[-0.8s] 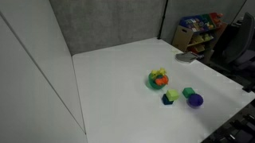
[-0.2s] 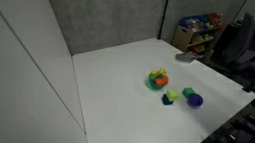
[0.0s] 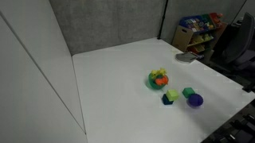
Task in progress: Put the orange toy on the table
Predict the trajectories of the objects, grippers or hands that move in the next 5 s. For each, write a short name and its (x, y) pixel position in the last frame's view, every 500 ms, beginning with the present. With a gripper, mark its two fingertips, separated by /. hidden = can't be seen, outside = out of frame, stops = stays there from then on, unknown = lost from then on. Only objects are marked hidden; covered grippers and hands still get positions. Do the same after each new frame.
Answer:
orange toy: (162, 81) (162, 81) (162, 81) (162, 81) (162, 81) (162, 81) (162, 81) (162, 81) (162, 79) (162, 77) (171, 73)
gripper: outside (248, 40)/(234, 39) (216, 48)/(201, 48) (197, 58)/(183, 58) (185, 68)/(172, 69) (181, 72)/(168, 74) (179, 75)/(167, 77) (171, 77)/(159, 78) (167, 80)/(159, 80) (166, 76)/(161, 76) (169, 69)/(165, 69)

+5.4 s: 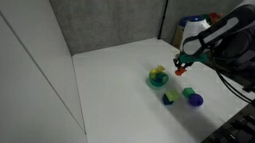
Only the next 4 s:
orange toy: (180, 71) (202, 75) (208, 89) stops
gripper: (184, 70)/(179, 70) (206, 73)/(200, 74) (214, 70)/(200, 73) (210, 70)/(195, 73) (203, 67)/(188, 70) (198, 65)/(184, 67) (206, 61)/(193, 63) (214, 53)/(199, 56) (216, 51)/(201, 54)

